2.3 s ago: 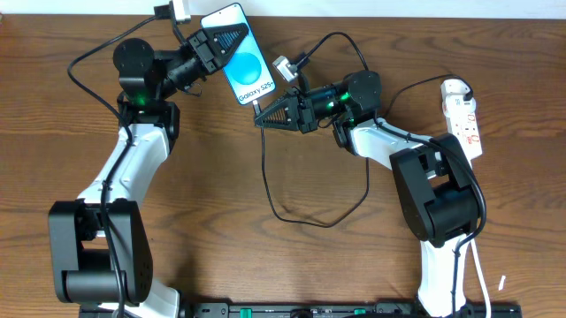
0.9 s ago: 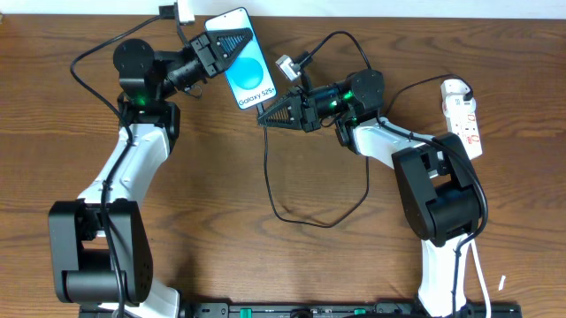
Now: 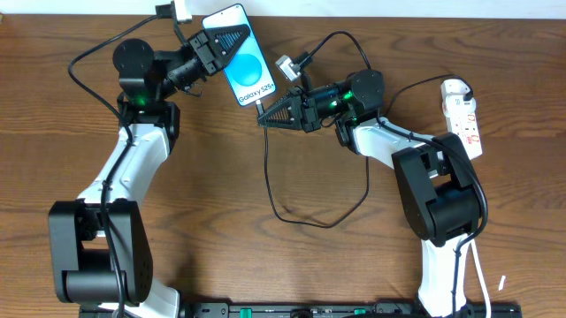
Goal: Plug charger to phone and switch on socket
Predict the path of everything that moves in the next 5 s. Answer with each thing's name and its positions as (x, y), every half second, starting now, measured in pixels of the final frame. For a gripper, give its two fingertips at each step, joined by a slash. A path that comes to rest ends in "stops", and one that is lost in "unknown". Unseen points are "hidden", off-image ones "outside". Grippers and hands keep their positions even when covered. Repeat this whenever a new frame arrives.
robot's left gripper: (248, 29)/(249, 29) (249, 31)/(250, 31) (249, 31)/(250, 31) (250, 31)/(250, 31) (251, 33)/(251, 32) (251, 34)/(252, 33) (251, 34)/(252, 34) (253, 35)/(254, 35) stops

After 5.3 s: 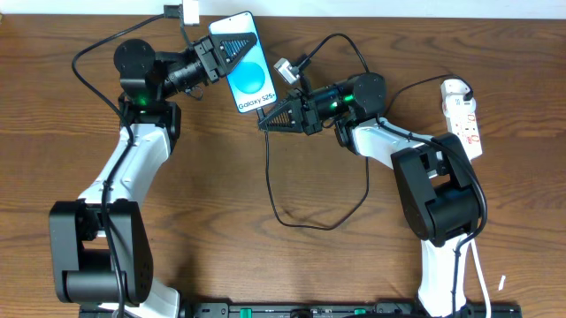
blue-screen Galaxy phone: (243, 63) (245, 66) (247, 69) (249, 72) (230, 65) (219, 61) (217, 60) (217, 60) (217, 60) (217, 62) (218, 70)
black charger cable: (344, 219) (344, 219) (344, 220) (344, 220) (339, 219) (332, 218) stops
robot's left gripper: (257, 38)/(257, 38) (256, 38)/(257, 38) (259, 42)/(260, 42) (263, 47)/(264, 47) (231, 36)/(231, 36) (225, 34)/(225, 34) stops
robot's right gripper: (260, 125)/(260, 125) (260, 124)/(260, 124) (261, 121)/(260, 120) (267, 121)/(258, 108) (277, 117)/(266, 99) (278, 112)/(270, 100) (274, 110)/(272, 102) (272, 111)/(278, 106) (273, 112)/(284, 111) (280, 115)/(299, 118) (303, 98)/(335, 99)

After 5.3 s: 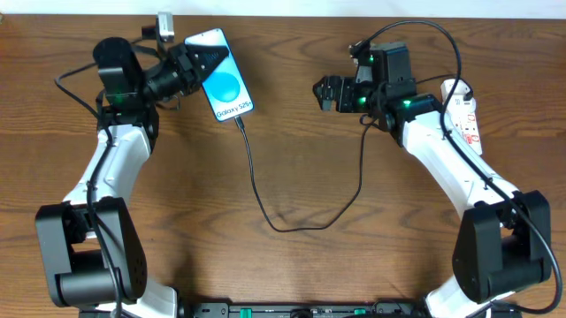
blue-screen Galaxy phone: (219, 75) (214, 98) (214, 116) (217, 128) (216, 133) (216, 136) stops
black charger cable: (333, 222) (334, 227) (337, 234) (338, 238) stops
robot's left gripper: (227, 52)/(227, 52) (216, 83)/(217, 82) (216, 98)/(217, 97) (219, 116)/(220, 115) (216, 117)/(217, 117) (215, 122)/(216, 121) (216, 124)/(217, 123) (214, 125)/(220, 119) (209, 127)/(221, 116) (197, 131)/(211, 119) (190, 135)/(206, 122)

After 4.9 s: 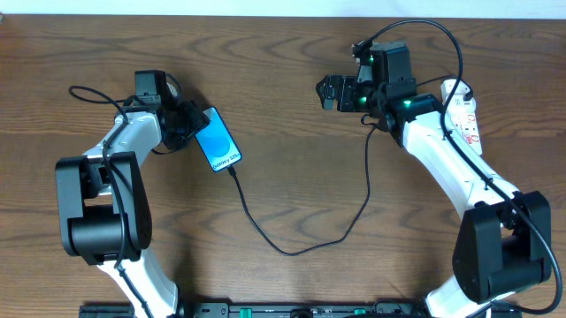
robot's left gripper: (190, 134)/(206, 122) (186, 141)/(205, 127) (172, 127)/(205, 118) (168, 107)/(212, 105) stops
robot's right gripper: (317, 86)/(354, 87) (318, 87)/(354, 89) (319, 87)/(356, 89) (320, 88)/(357, 90) (322, 97)/(359, 98) (414, 74)/(455, 83) (509, 81)/(543, 101) (471, 99)/(499, 112) (452, 99)/(478, 107) (443, 97)/(469, 105) (441, 98)/(467, 110)

